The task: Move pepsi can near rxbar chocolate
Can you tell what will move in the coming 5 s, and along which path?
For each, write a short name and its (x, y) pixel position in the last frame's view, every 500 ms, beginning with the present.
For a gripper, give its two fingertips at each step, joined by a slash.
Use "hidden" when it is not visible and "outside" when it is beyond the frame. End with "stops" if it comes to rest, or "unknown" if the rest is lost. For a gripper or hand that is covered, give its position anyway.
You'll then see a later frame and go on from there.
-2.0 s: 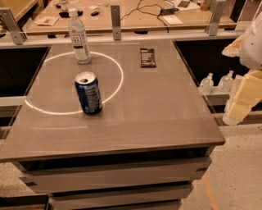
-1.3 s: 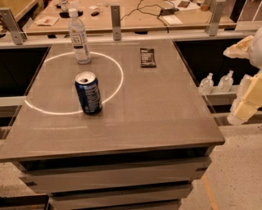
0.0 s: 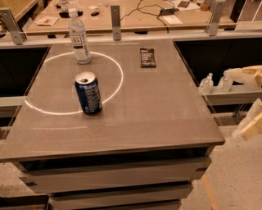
robot gripper: (225, 73)/(235, 136) (228, 74)/(234, 139) (224, 80)/(228, 142) (207, 90)/(204, 147) (190, 90)/(181, 144) (175, 89)/(159, 140) (166, 88)/(147, 135) (156, 89)/(134, 134) (142, 91)/(115, 134) (130, 88)/(99, 129) (117, 88)/(81, 127)

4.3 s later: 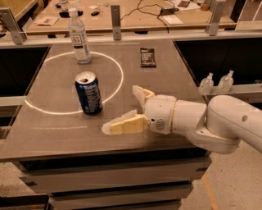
blue pepsi can: (88, 93) (88, 93) (88, 93) (88, 93) (86, 94) (86, 94) (93, 89) (106, 84) (117, 76) (124, 69) (130, 71)
robot gripper: (134, 89)/(104, 129) (121, 88)/(87, 128) (112, 84)/(76, 123) (106, 79)/(68, 118) (96, 79)/(67, 107) (89, 78)/(69, 96) (94, 73)/(77, 89) (108, 70)/(92, 83) (121, 63)/(104, 74) (129, 57)/(112, 66) (134, 58)/(117, 68)

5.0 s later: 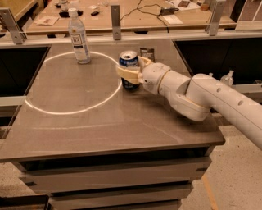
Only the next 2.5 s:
blue pepsi can: (130, 71) (139, 68) (147, 66) (155, 65) (166, 63) (162, 63)
robot gripper: (134, 58)/(117, 68) (144, 55)/(127, 65) (152, 54)/(136, 64) (160, 53)/(144, 62) (170, 52)/(154, 61) (168, 52)/(151, 60)

